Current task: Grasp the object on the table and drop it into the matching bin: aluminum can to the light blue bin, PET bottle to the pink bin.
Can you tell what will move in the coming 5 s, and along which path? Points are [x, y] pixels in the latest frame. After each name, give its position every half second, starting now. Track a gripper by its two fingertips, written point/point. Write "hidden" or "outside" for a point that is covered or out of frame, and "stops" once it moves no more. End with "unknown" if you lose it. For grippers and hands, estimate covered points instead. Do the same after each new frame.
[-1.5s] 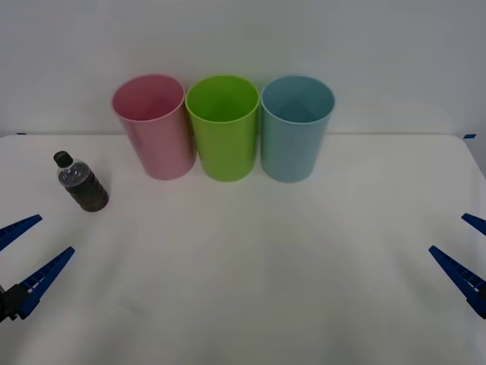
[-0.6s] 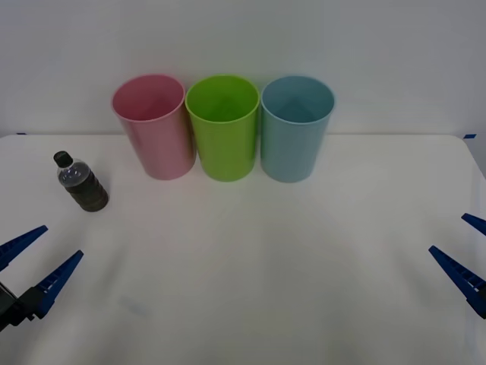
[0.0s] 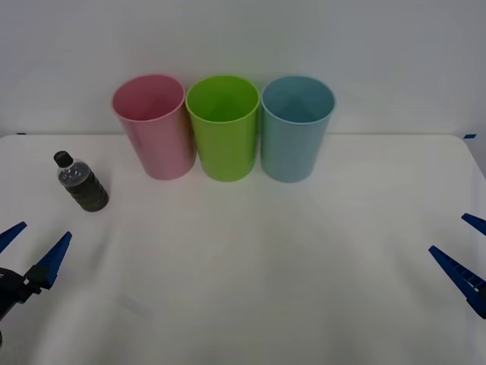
PET bottle with black cap: [82, 182] [82, 182] [82, 182] [82, 182] [82, 182] [82, 182] [82, 183] [83, 184] [76, 189] [63, 181] [53, 153]
left gripper: [26, 224]/[71, 233] [35, 217]/[80, 224] [44, 211]/[90, 214] [52, 200]/[97, 201] [59, 187]/[103, 186] [65, 178]/[108, 177] [69, 176]/[108, 175] [73, 178]/[104, 178] [66, 183]/[95, 182] [53, 174]/[84, 173] [44, 146]/[75, 143]

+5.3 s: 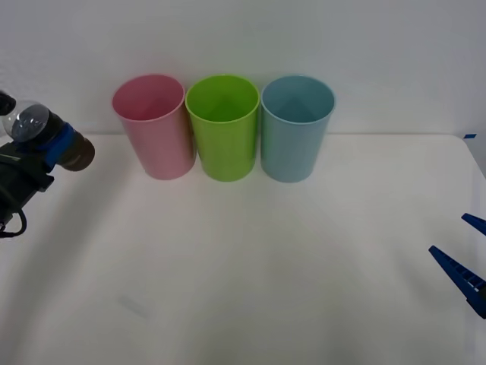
PET bottle with black cap: [46, 134] [34, 96] [60, 69] [90, 50] [122, 42] [135, 43] [155, 106] [161, 126] stops
left gripper: [38, 126]/[70, 124] [26, 88]/[58, 86] [54, 62]/[84, 63] [84, 43]/[113, 47] [115, 35]/[143, 40] [126, 34]/[156, 40] [126, 34]/[167, 44] [107, 47]/[151, 57] [83, 64]/[125, 73] [62, 94]/[101, 107] [42, 128]/[78, 147]

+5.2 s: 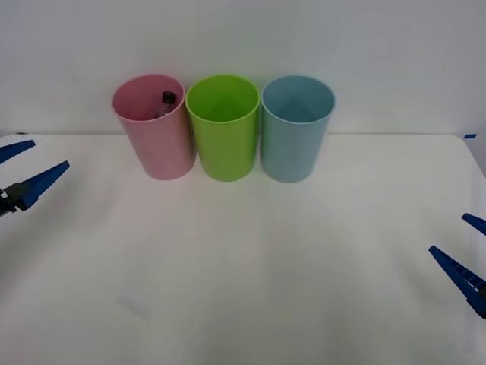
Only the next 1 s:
left gripper: [34, 142]/[68, 163] [17, 176]/[43, 202] [0, 211]/[17, 241]

